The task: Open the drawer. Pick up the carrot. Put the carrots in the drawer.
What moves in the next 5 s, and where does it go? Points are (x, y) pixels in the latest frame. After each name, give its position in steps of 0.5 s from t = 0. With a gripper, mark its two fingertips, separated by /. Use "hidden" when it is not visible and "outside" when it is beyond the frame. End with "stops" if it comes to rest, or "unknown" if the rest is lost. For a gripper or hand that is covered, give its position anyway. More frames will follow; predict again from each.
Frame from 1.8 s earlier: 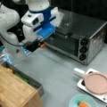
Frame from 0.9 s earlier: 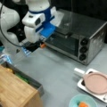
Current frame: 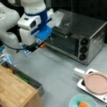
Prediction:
gripper: (37, 46)/(48, 38) (37, 47)/(47, 38) (34, 52)/(44, 42) (29, 60)/(41, 50) (29, 64)/(41, 54) (29, 69)/(40, 58) (30, 71)/(40, 60) (31, 74)/(41, 63) (30, 76)/(41, 65) (30, 78)/(41, 67) (32, 79)/(42, 68)

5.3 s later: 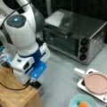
gray drawer: (20, 81) (20, 81) (20, 81) (21, 80) (23, 78) (26, 76) (28, 74) stops
gripper: (33, 81)/(43, 69) (34, 84)/(44, 72) (34, 84)/(45, 73) (39, 80)/(49, 70) (40, 79)/(50, 69) (44, 75)/(54, 66) (46, 72)/(57, 63) (46, 72)/(57, 63) (45, 74)/(55, 64) (42, 75)/(53, 66) (40, 68)/(52, 59)

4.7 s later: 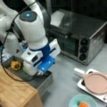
gripper: (42, 74)/(53, 64) (40, 65)/(51, 56) (40, 62)/(53, 53) (48, 65)/(61, 56) (62, 65)/(75, 55) (71, 72)/(84, 62) (73, 78)/(86, 67) (76, 86)/(90, 75) (76, 94)/(90, 83) (76, 100)/(89, 88) (79, 105)/(91, 94)

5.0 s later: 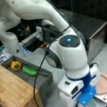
orange toy carrot: (84, 105) hidden hidden hidden hidden hidden hidden hidden hidden (81, 101) (78, 91)
gripper: (79, 105)/(91, 94) outside/(92, 99) outside/(90, 103) outside/(90, 103) outside/(90, 104) outside/(89, 103) outside/(85, 104) outside/(84, 105) outside/(84, 105) (76, 102)/(80, 96) (73, 92)/(78, 86)

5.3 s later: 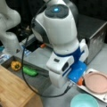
orange toy carrot: (76, 80) (71, 71) (61, 60) (52, 54) (48, 54) (44, 55) (42, 59) (40, 65) (37, 71) (36, 73) (38, 75)
gripper: (72, 80)/(76, 74) (67, 72)/(71, 66) (57, 62)/(59, 56) (50, 57)/(50, 52) (44, 56)/(43, 51) (43, 58)/(40, 53) (40, 64)/(37, 60) (39, 68)/(36, 64) (37, 73)/(33, 69) (36, 75)/(32, 71) (39, 79)/(35, 75)

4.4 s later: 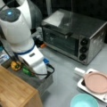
orange toy carrot: (36, 72) (38, 75) (39, 77) (40, 78) stops
gripper: (36, 75)/(32, 71) (38, 78)/(34, 74) (40, 81)/(36, 77) (40, 82)/(36, 78) (40, 82)/(35, 78) (42, 83)/(33, 75) (37, 77)/(29, 68) (32, 71)/(26, 60) (27, 58)/(26, 46) (30, 55)/(31, 43) (32, 53)/(36, 42)

